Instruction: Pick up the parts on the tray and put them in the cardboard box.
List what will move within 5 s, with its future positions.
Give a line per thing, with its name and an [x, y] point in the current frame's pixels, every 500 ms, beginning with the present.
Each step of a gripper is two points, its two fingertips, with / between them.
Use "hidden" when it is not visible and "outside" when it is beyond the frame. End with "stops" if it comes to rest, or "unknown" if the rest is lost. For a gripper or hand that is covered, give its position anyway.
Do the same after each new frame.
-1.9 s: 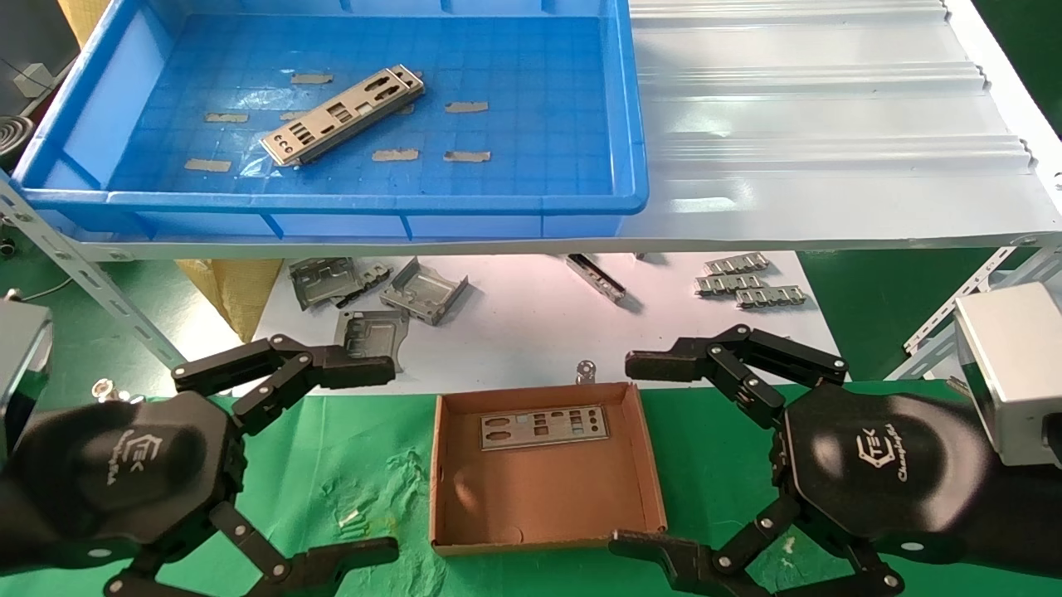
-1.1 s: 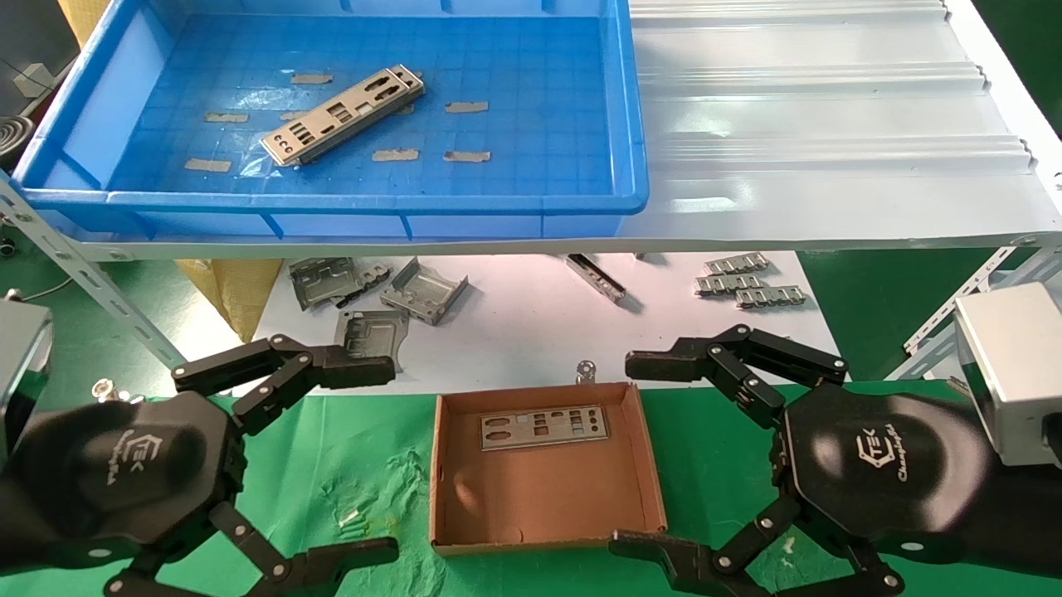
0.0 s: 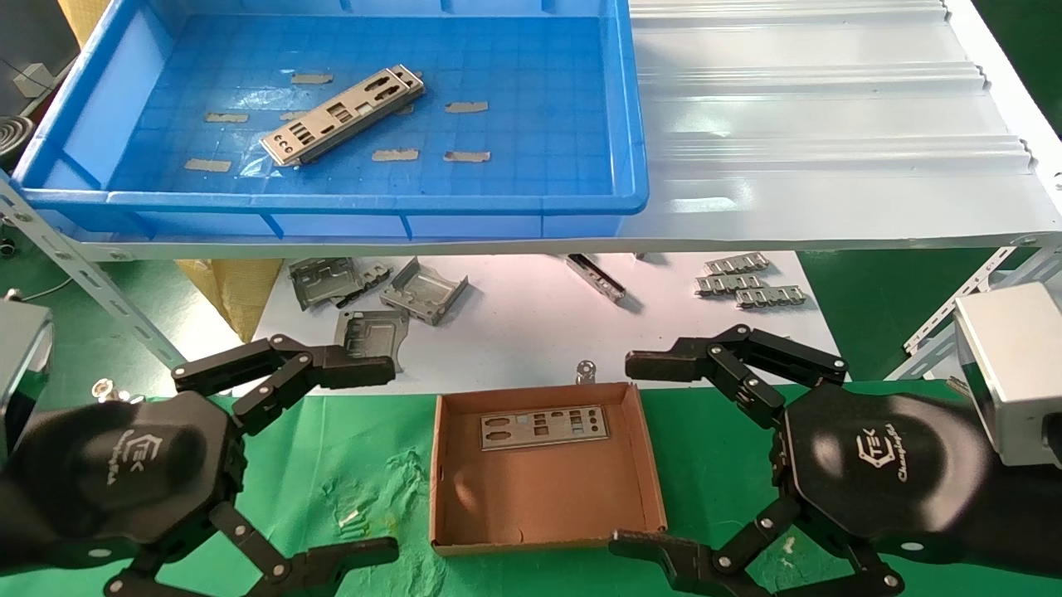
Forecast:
robot's left gripper: [384, 533]/[383, 388] [384, 533]/[383, 388] [384, 533]/[383, 388] [384, 533]/[383, 388] [385, 525]/[383, 382] [407, 300]/[383, 204] [401, 112]/[357, 56] [395, 119]/[348, 75] [388, 129]/[342, 86] [380, 123]/[342, 88] [370, 109]/[348, 89]
robot's right gripper: [622, 551]/[626, 372] [620, 549]/[624, 373] [609, 529]/[614, 384] [593, 486]/[597, 415] [590, 458]/[591, 440] [590, 453]/[590, 444] [590, 453]/[590, 444] [590, 453]/[590, 444] [590, 453]/[590, 444] [590, 465]/[592, 433] [598, 503]/[602, 402]

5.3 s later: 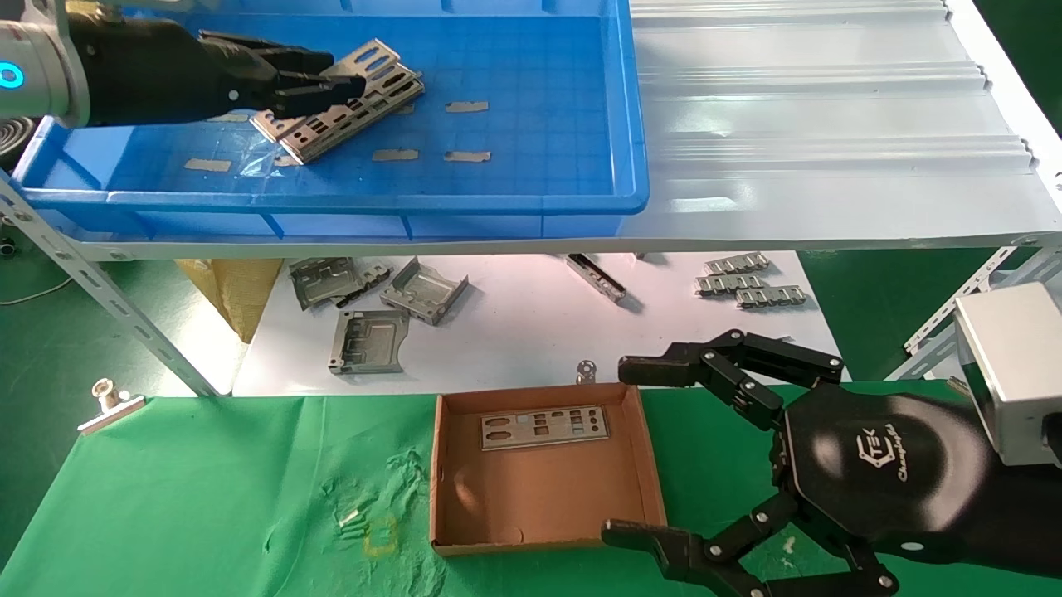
perforated metal plate: [327, 90] [327, 79] [362, 108] [417, 213] [472, 416] [515, 473] [530, 441] stops
robot's left gripper: [362, 89]/[343, 71] [359, 76]/[340, 58] [399, 89]/[384, 67] [435, 186]/[428, 150] [489, 457]/[495, 415] [527, 478]/[527, 446] [547, 453]/[545, 424] [561, 456]/[556, 414] [570, 499]/[563, 418] [561, 503]/[552, 409] [532, 492]/[520, 392]
robot's right gripper: [608, 528]/[613, 385] [620, 549]/[624, 373] stops

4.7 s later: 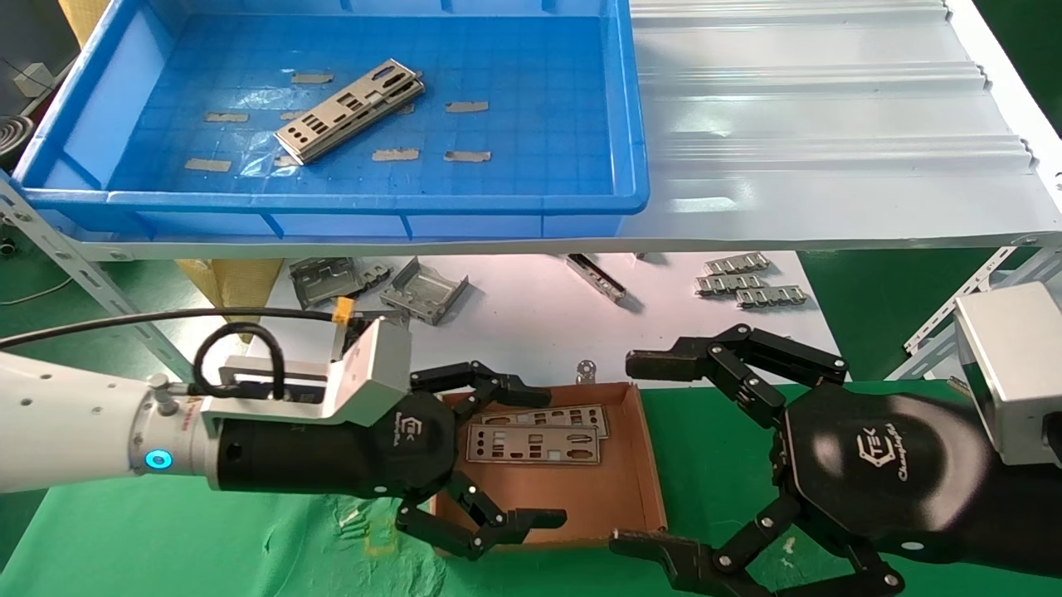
robot's left gripper: [552, 498]/[542, 403] [515, 489]/[503, 386] [463, 493]/[454, 377] [404, 519]/[401, 383] [377, 540]/[378, 391] [382, 536]/[382, 390] stops

